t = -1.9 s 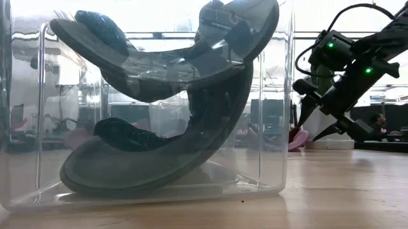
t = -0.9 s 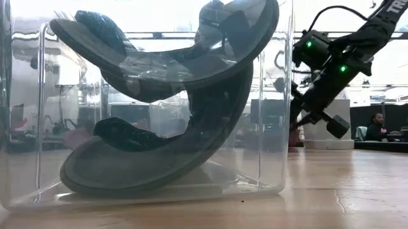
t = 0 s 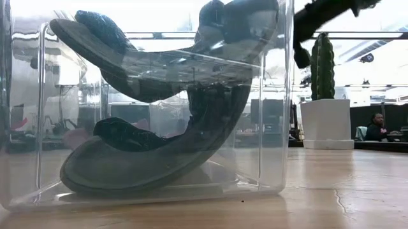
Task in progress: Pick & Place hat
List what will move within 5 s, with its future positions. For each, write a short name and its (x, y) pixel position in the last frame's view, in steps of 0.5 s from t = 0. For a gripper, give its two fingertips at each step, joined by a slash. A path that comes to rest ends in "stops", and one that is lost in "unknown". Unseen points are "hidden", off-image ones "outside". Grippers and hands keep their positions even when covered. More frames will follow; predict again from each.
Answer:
pink fabric hat: (233, 66) (212, 47) hidden hidden hidden hidden hidden hidden hidden hidden hidden
robot's left gripper: outside outside outside outside outside outside (73, 69)/(84, 56) (67, 102)/(82, 95) (59, 122)/(75, 120) (60, 138)/(76, 137) (71, 136)/(72, 136)
robot's right gripper: (256, 51)/(256, 51) (231, 37)/(232, 38) (220, 54)/(221, 54) (215, 57)/(223, 62) (182, 9)/(200, 28) outside outside outside stops

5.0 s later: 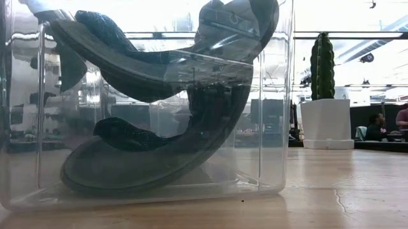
pink fabric hat: (111, 130) (122, 106) (138, 65) (155, 46) (164, 61) (173, 77) (179, 104) (180, 113) stops
robot's left gripper: (71, 136)/(72, 136) (86, 88)/(86, 88) (96, 44)/(96, 44) (113, 31)/(113, 31) (145, 28)/(145, 27) (162, 60)/(163, 59) (167, 57)/(170, 52) (154, 30)/(158, 21) (145, 11)/(147, 2) (144, 10)/(146, 1) (142, 8)/outside
robot's right gripper: outside outside outside outside/(201, 5) outside outside outside outside (210, 32)/(210, 32) (214, 67)/(214, 67) (215, 106)/(215, 106)

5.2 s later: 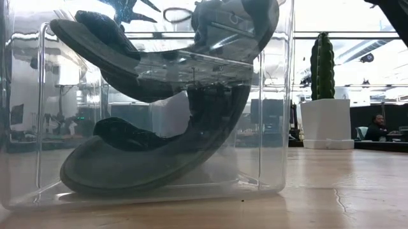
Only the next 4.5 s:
robot's left gripper: (142, 8)/outside (142, 5)/outside outside (93, 15)/(93, 15) (92, 13)/(92, 13) (83, 25)/(83, 25) (80, 38)/(80, 38) (81, 35)/(81, 35) (89, 51)/(89, 51) (94, 56)/(94, 56)
robot's right gripper: (213, 106)/(213, 106) (191, 54)/(191, 54) (184, 9)/(184, 9) (238, 2)/(238, 2) (264, 8)/(264, 8) (292, 39)/(292, 40) (310, 42)/(310, 42) (319, 51)/(319, 51) stops

